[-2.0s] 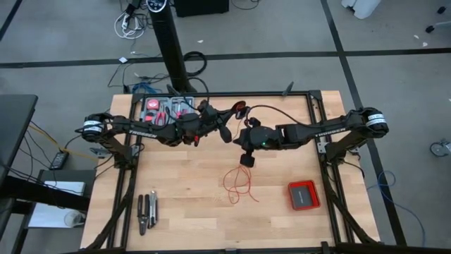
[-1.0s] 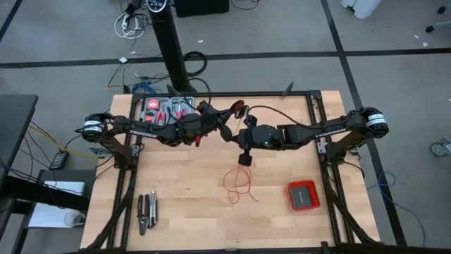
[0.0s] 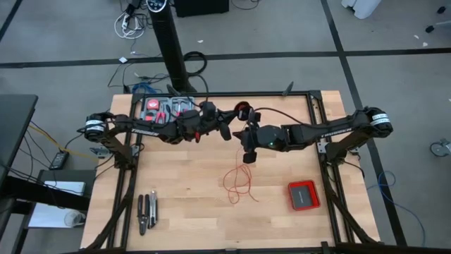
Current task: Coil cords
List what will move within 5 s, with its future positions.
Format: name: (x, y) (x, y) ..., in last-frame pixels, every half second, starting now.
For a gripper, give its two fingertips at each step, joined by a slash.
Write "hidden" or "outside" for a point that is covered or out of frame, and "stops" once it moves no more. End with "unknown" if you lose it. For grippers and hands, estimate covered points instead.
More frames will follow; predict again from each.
wire spool: (243, 111) (244, 107) (244, 108) (245, 109) (245, 110) (245, 110) (246, 111) (246, 112) (247, 118) (245, 120) (241, 117)
robot's right gripper: (234, 133)/(234, 133) (239, 152)/(239, 146) (250, 148)/(250, 142) (253, 135)/(251, 133) (253, 129)/(249, 129) (250, 125)/(246, 125) (251, 123)/(247, 123) (249, 123)/(249, 123) (240, 137)/(240, 137) (237, 134)/(237, 134) (239, 133)/(239, 133)

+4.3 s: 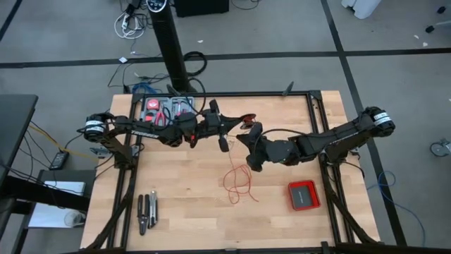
wire spool: (247, 121) (243, 118) (238, 115) (233, 112) (236, 116) (240, 119) (244, 122) stops
robot's left gripper: (242, 119)/(242, 119) (241, 117)/(241, 117) (238, 113)/(238, 113) (228, 112)/(228, 112) (231, 115)/(231, 115) (236, 118)/(236, 118) (239, 122)/(239, 122) stops
robot's right gripper: (237, 136)/(237, 136) (238, 134)/(238, 134) (239, 130)/(239, 130) (235, 132)/(235, 132) (231, 136)/(231, 136) (232, 134)/(232, 134) (234, 133)/(234, 133) (237, 129)/(237, 129) (235, 128)/(235, 128) (232, 126)/(232, 126) (228, 127)/(228, 127)

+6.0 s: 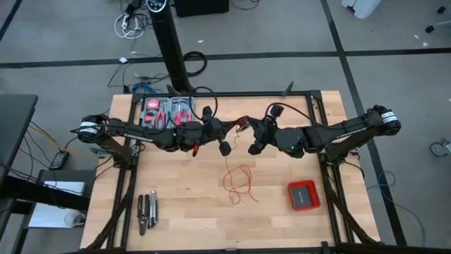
wire spool: (242, 123) (230, 120) (230, 116) stops
robot's left gripper: (237, 122)/(237, 122) (223, 118)/(223, 118) (222, 115)/(222, 115) stops
robot's right gripper: (247, 118)/(247, 118) (248, 119)/(249, 117) (244, 130)/(245, 127) (236, 130)/(235, 129) (235, 129)/(233, 129) (236, 130)/(234, 130) (239, 133)/(238, 131) (240, 137)/(241, 133) (238, 137)/(238, 133) (233, 131)/(234, 126) (230, 125)/(232, 120)

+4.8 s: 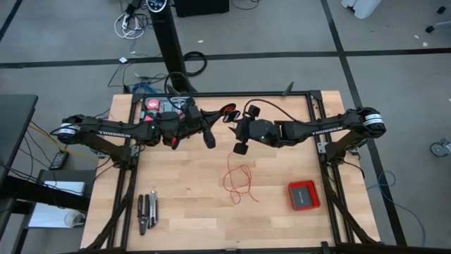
wire spool: (230, 113) (230, 114) (230, 114) (229, 111) (228, 106) (231, 108) (232, 118) (230, 131) (230, 133) (230, 130) (231, 127)
robot's left gripper: (223, 112)/(223, 112) (223, 112)/(223, 112) (224, 113)/(224, 113) (223, 111)/(223, 111) (220, 104)/(220, 104) (232, 109)/(232, 109) (222, 116)/(222, 116) (224, 130)/(224, 130) (224, 130)/(224, 130) (225, 128)/(225, 128) (224, 125)/(224, 126)
robot's right gripper: (229, 127)/(231, 122) (230, 124)/(232, 118) (231, 121)/(231, 120) (230, 124)/(230, 124) (234, 122)/(234, 122) (235, 138)/(235, 136) (252, 139)/(253, 135) (240, 139)/(241, 134) (236, 140)/(236, 134) (235, 136)/(235, 131) (234, 130)/(234, 130)

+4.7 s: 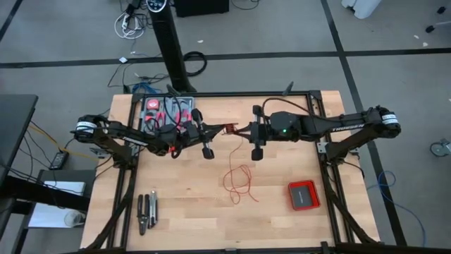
wire spool: (230, 129) (231, 126) (233, 122) (226, 123) (222, 124) (221, 125) (219, 127) (222, 127) (234, 128) (240, 138) (235, 145)
robot's left gripper: (225, 128)/(225, 128) (223, 123)/(225, 128) (225, 130)/(227, 138) (224, 128)/(226, 136) (223, 127)/(226, 134) (224, 129)/(225, 132) (224, 129)/(225, 132) (224, 130)/(224, 130) (224, 129)/(224, 129) (229, 134)/(229, 134) (234, 134)/(234, 135)
robot's right gripper: (234, 132)/(234, 131) (235, 129)/(235, 129) (238, 127)/(238, 127) (231, 127)/(231, 127) (227, 128)/(227, 128) (227, 129)/(227, 129) (224, 132)/(224, 132) (225, 132)/(225, 132) (239, 133)/(239, 133) (245, 141)/(245, 141) (241, 148)/(241, 148)

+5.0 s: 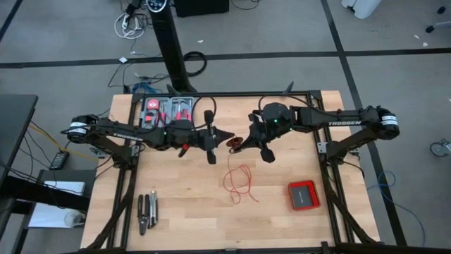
wire spool: (235, 145) (234, 150) (234, 153) (233, 152) (233, 146) (234, 140) (235, 135) (235, 132) (236, 131) (235, 128) (234, 127)
robot's left gripper: (234, 134)/(234, 135) (234, 136)/(234, 138) (237, 139)/(237, 141) (242, 137)/(242, 139) (242, 138)/(242, 140) (242, 139)/(242, 141) (242, 137)/(242, 139) (241, 137)/(241, 139) (241, 136)/(241, 136) (242, 143)/(242, 143) (236, 140)/(236, 140)
robot's right gripper: (241, 148)/(241, 148) (241, 153)/(241, 153) (242, 155)/(242, 155) (239, 153)/(239, 152) (238, 144)/(238, 144) (241, 137)/(241, 137) (242, 138)/(242, 138) (240, 135)/(240, 135) (241, 134)/(241, 134) (241, 131)/(241, 131) (239, 130)/(239, 130)

